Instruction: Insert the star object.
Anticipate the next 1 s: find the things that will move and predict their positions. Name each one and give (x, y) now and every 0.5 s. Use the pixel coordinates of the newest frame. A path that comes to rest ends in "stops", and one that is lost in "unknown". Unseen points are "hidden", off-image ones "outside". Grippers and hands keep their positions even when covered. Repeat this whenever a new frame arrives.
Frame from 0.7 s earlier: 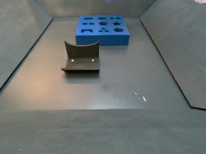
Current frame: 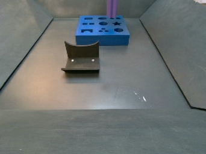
purple star peg: (112, 8) (119, 11) (117, 12)

